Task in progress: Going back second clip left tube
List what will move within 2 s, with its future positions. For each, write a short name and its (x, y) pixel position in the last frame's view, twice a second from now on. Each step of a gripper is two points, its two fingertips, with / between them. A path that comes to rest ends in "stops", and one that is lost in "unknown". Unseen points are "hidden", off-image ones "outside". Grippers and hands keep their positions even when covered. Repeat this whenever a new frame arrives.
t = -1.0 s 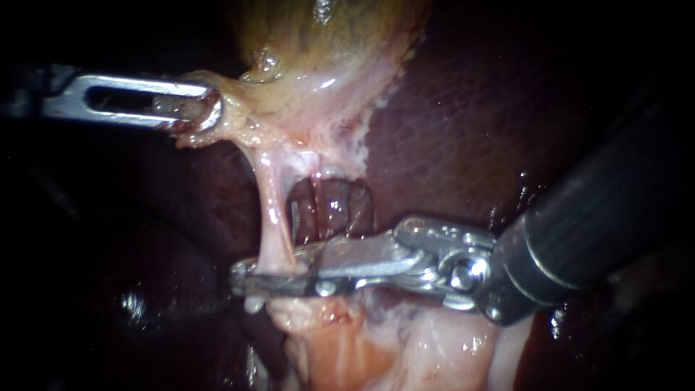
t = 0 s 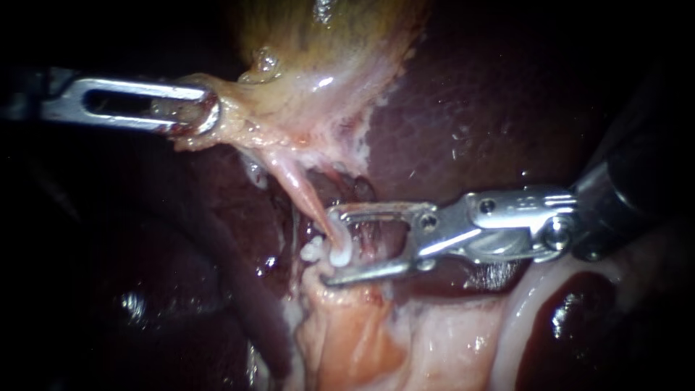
white surgical clip: (330, 244) (301, 246) (294, 249) (302, 252) (307, 254)
white surgical clip: (320, 267) (302, 268) (297, 271) (301, 275) (304, 277)
yellow-green gallbladder: (316, 74) (314, 74) (319, 74) (326, 75) (331, 75)
pale pink duct: (307, 206) (291, 209) (293, 213) (306, 218) (314, 220)
left gripper: (219, 112)/(214, 104) (217, 112)/(212, 104) (235, 117)/(230, 109) (267, 127)/(261, 118) (286, 133)/(280, 123)
right gripper: (330, 211)/(324, 280) (375, 211)/(374, 281) (399, 205)/(400, 277) (408, 196)/(410, 269) (414, 190)/(416, 264)

